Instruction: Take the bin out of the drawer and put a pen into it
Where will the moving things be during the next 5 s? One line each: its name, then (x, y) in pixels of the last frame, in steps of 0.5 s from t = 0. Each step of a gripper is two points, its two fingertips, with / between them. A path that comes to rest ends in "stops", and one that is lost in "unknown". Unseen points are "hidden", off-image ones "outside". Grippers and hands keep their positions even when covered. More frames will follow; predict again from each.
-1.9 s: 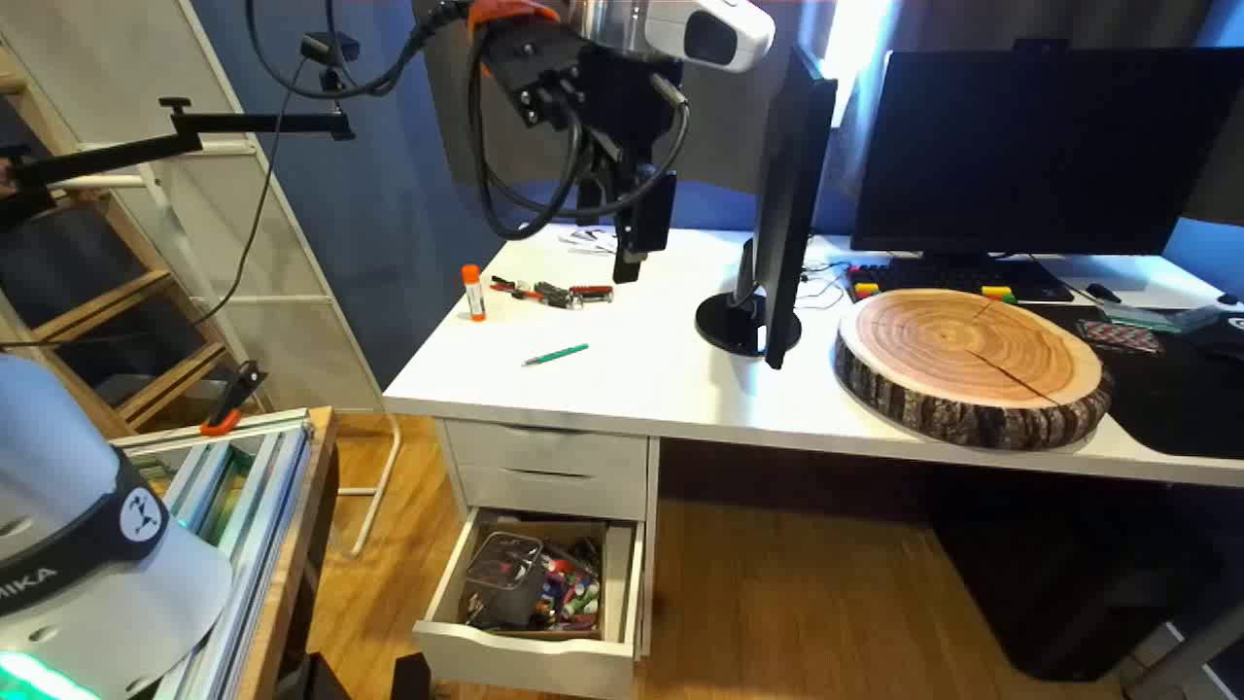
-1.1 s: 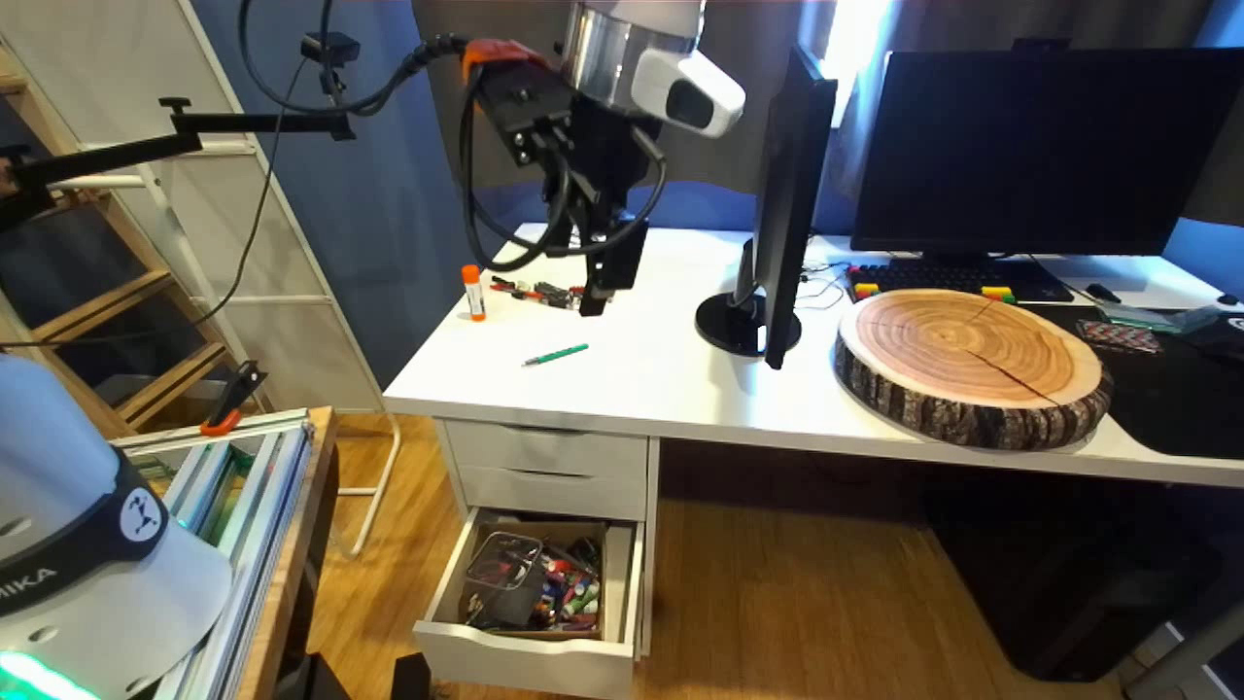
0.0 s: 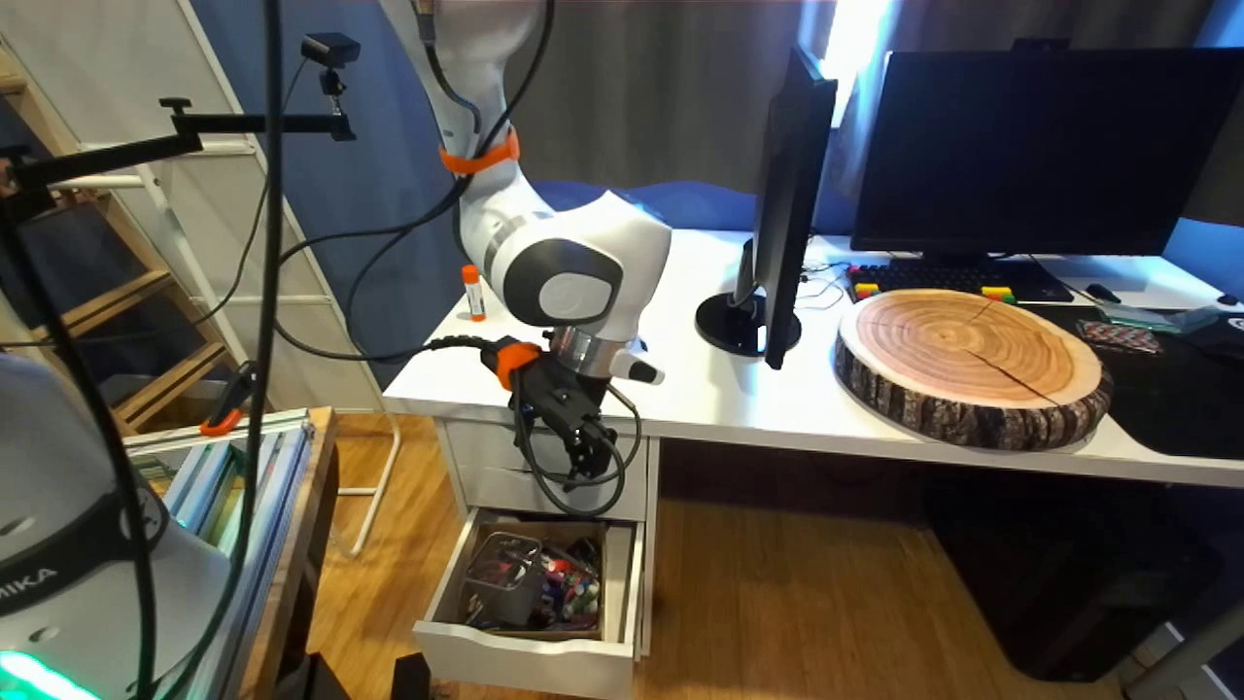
black mesh bin: (505, 579) (505, 579) (505, 579) (505, 579) (505, 579) (505, 579) (510, 579) (513, 563) (513, 537) (512, 525) (533, 504)
gripper: (569, 487)/(524, 446) (574, 485)/(528, 445) (575, 514)/(524, 480) (556, 545)/(508, 514) (559, 562)/(514, 533) (553, 576)/(526, 557) (551, 570)/(547, 567) (551, 556)/(549, 553) (551, 526)/(548, 524) (553, 509)/(550, 506) (577, 493)/(574, 491)

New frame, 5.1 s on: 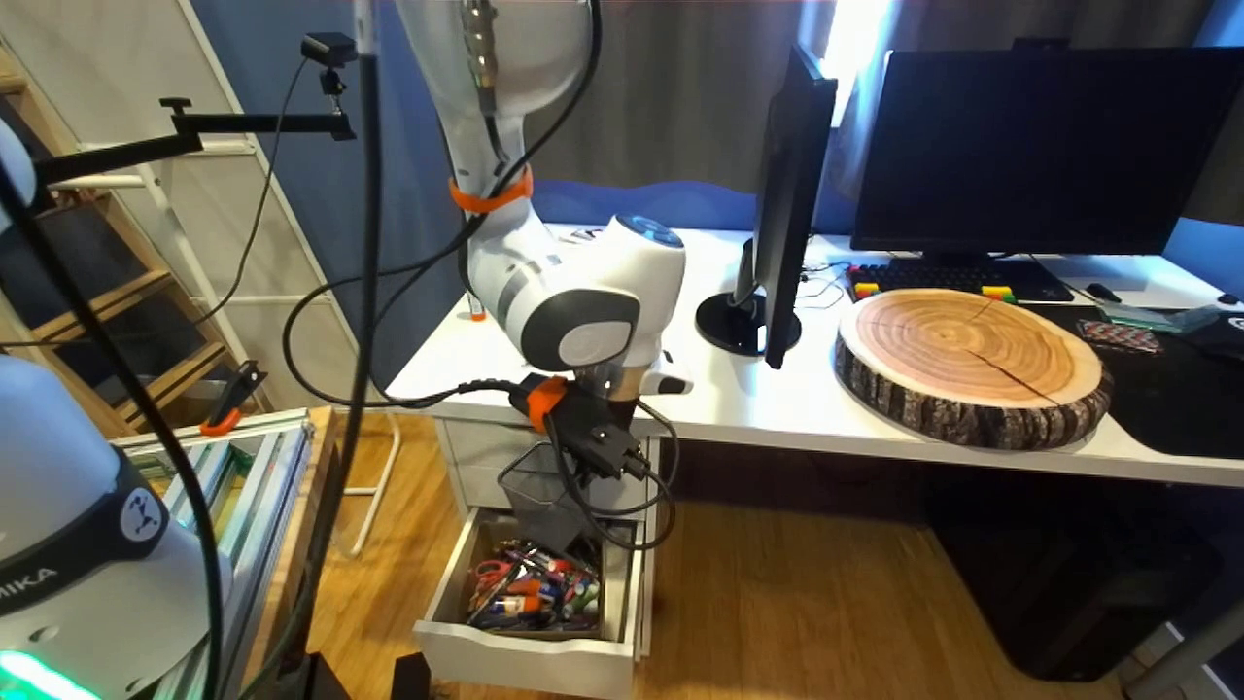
black mesh bin: (542, 498) (546, 454) (556, 426) (579, 388) (601, 340) (603, 346) (607, 344) stops
gripper: (585, 483)/(581, 481) (590, 436)/(587, 433) (590, 412)/(586, 409) (620, 363)/(617, 360) (627, 321)/(624, 318) (630, 331)/(627, 329) (633, 336)/(631, 334) (647, 330)/(630, 312) (637, 281)/(599, 256) (589, 286)/(548, 266) (580, 292)/(539, 273)

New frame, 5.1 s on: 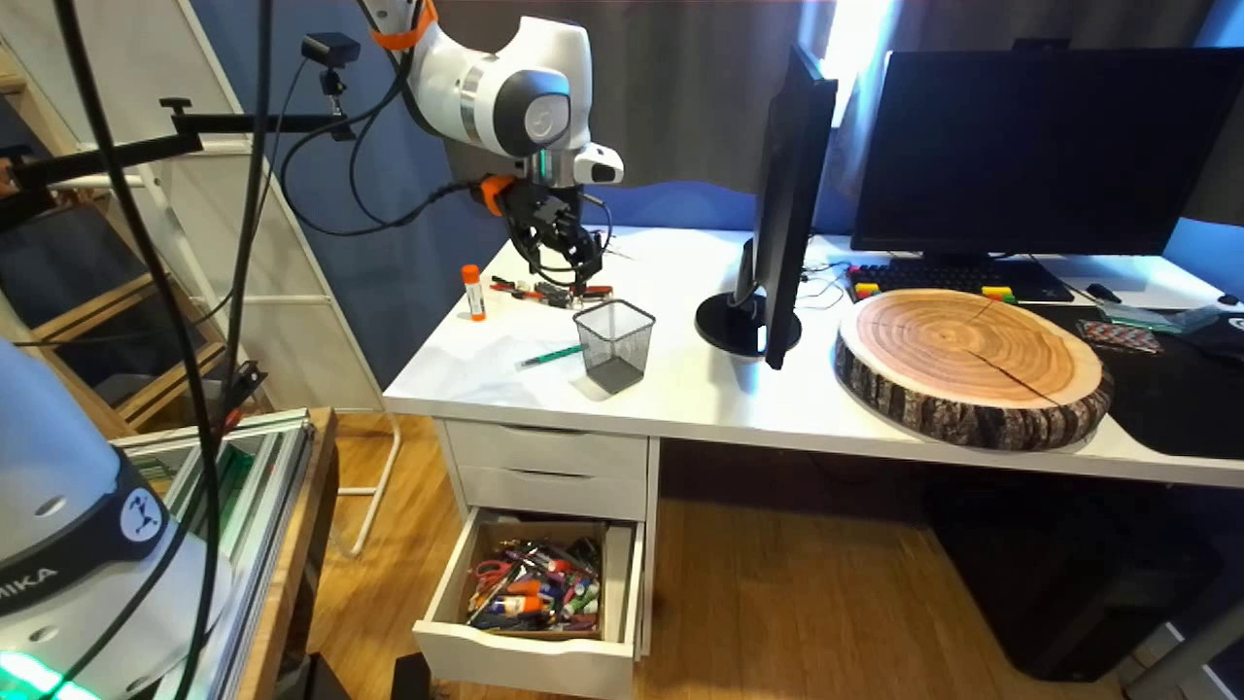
green pen: (552, 356) (556, 356) (556, 356) (556, 356) (556, 356) (554, 354) (550, 348) (549, 329) (555, 292) (565, 264) (586, 265)
gripper: (580, 292)/(539, 273) (549, 306)/(504, 286) (562, 328)/(522, 307) (575, 339)/(538, 318) (576, 345)/(544, 326) (578, 347)/(547, 328) (570, 346)/(557, 338) (563, 326)/(559, 324) (559, 266)/(555, 264) (583, 237)/(578, 235) (613, 235)/(607, 233)

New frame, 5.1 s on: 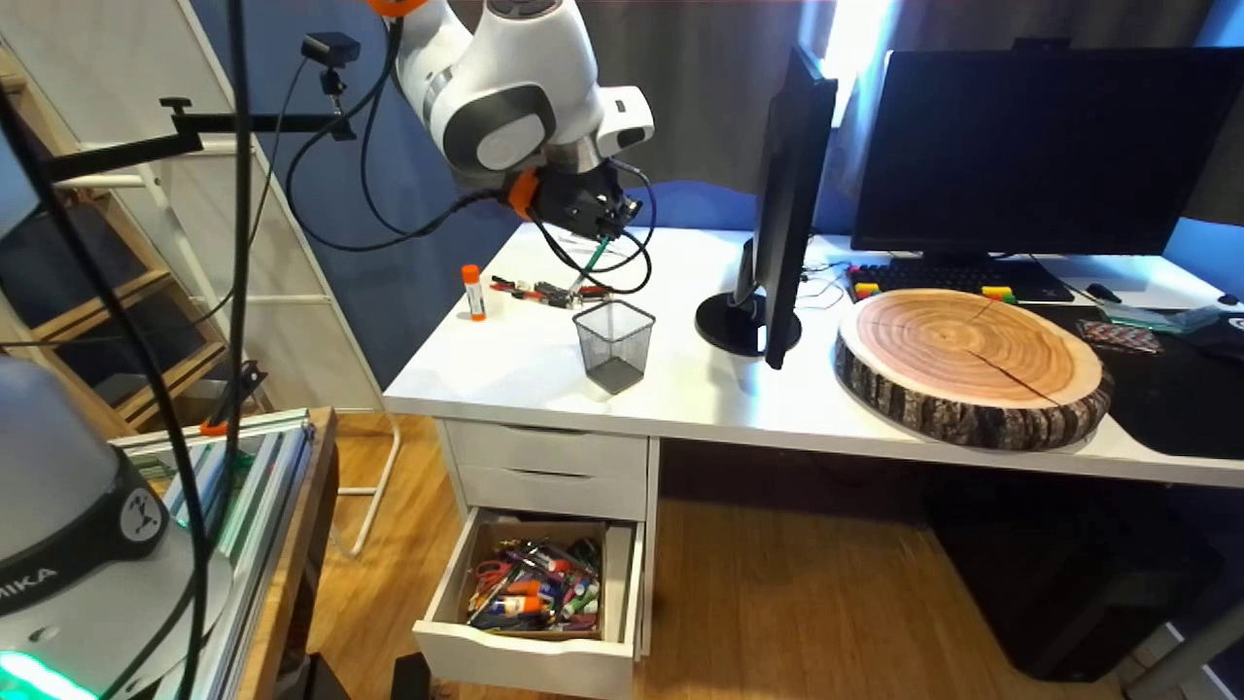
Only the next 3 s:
green pen: (589, 266) (600, 308) (607, 337) stops
gripper: (614, 235)/(608, 233) (625, 254)/(619, 252) (622, 276)/(615, 274) (632, 283)/(603, 275) (636, 243)/(585, 233) (623, 213)/(573, 202) (598, 204)/(552, 190)

